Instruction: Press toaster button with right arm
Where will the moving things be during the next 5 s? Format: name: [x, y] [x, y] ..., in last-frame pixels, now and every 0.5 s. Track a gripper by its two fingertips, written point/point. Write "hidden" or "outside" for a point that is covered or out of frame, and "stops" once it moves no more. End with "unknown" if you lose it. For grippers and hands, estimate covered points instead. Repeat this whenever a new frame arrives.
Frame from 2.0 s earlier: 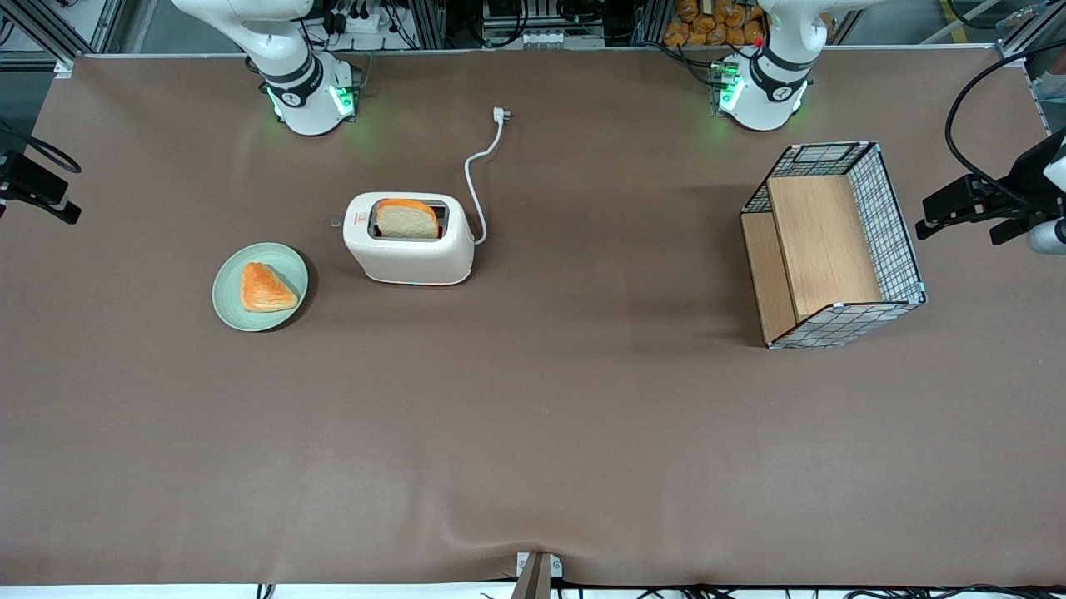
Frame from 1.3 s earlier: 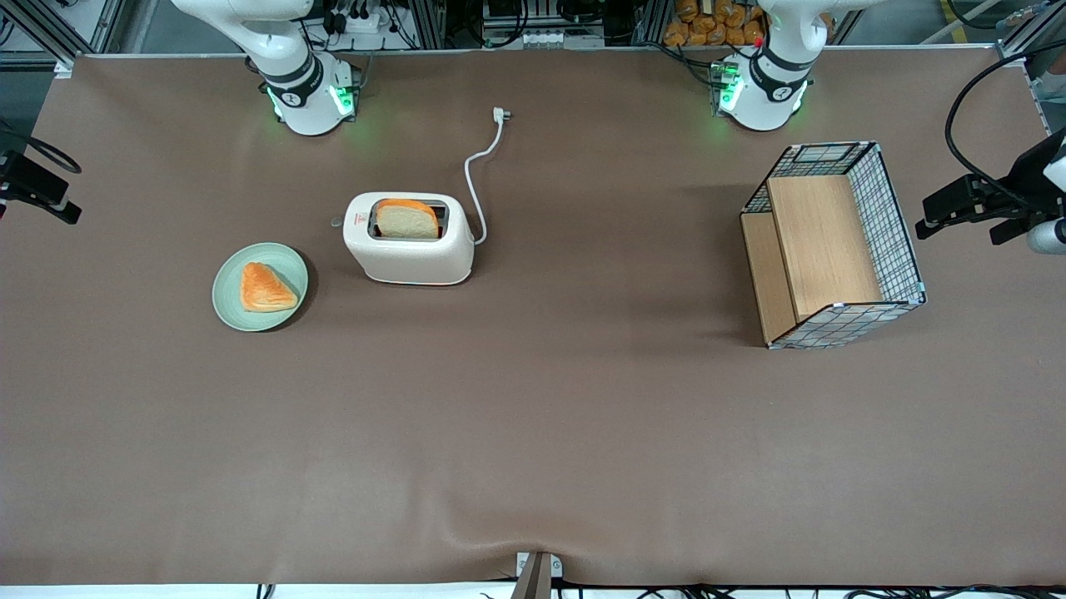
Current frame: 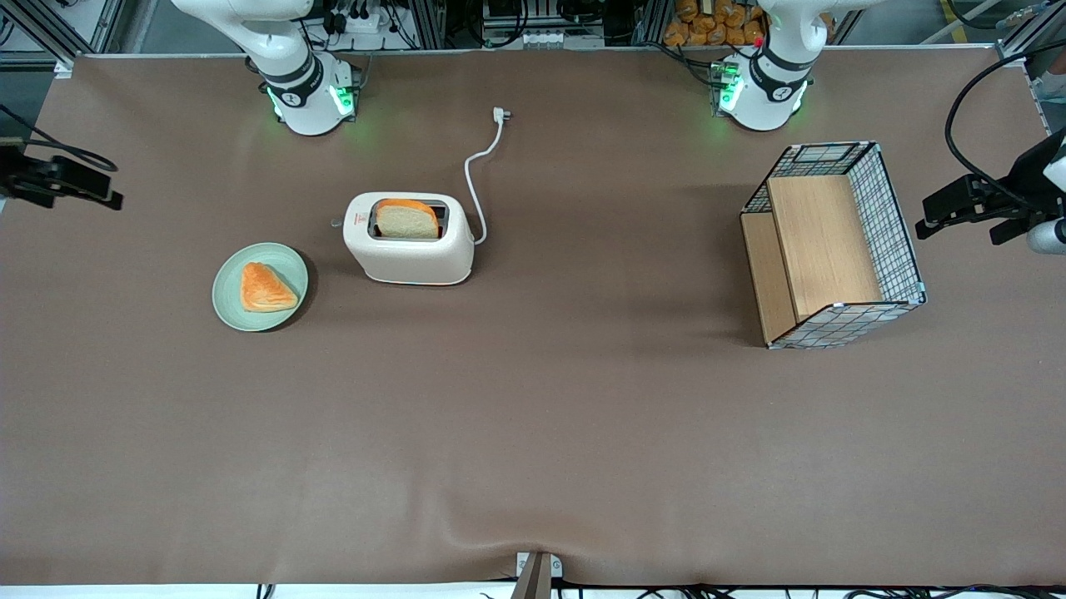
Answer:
gripper: [58, 202]/[121, 203] [161, 203]/[179, 202] [228, 206]/[229, 206] [269, 214]/[269, 214] [303, 218]/[304, 218] [328, 221]/[328, 221] [331, 220]/[331, 220] [335, 221]/[335, 221] [337, 224]/[337, 224] [340, 227]/[340, 228] [344, 233]/[345, 233]

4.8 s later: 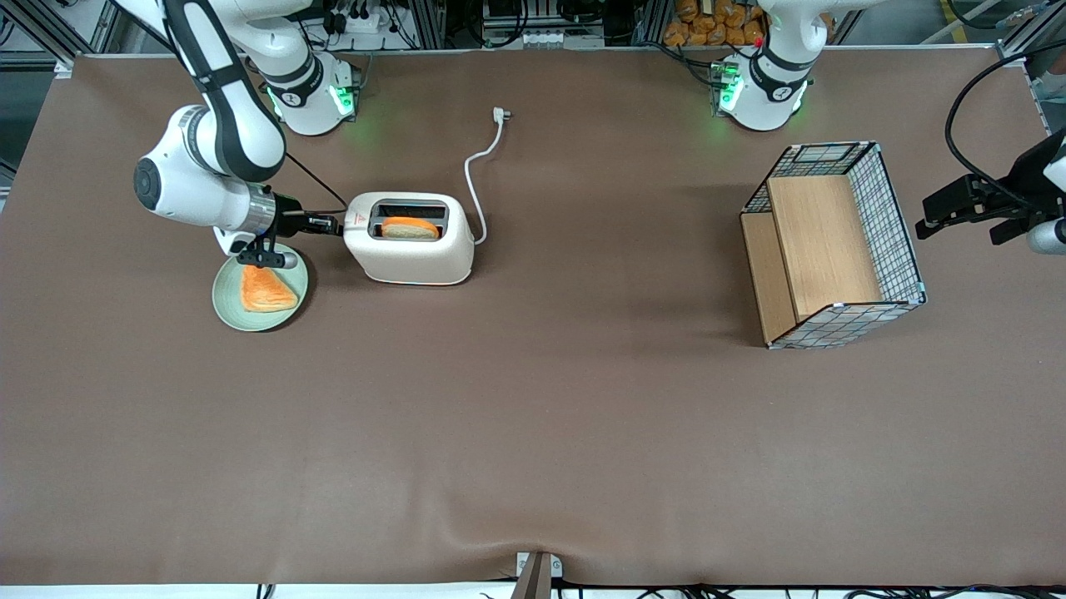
gripper: [342, 231]/[343, 231] [344, 234]/[345, 234] [345, 235]/[345, 235] [345, 235]/[345, 235] [345, 235]/[345, 235] [345, 235]/[345, 235] [343, 235]/[343, 234] [282, 234]/[287, 233] [154, 236]/[193, 231] [33, 245]/[98, 239] [18, 209]/[91, 204]

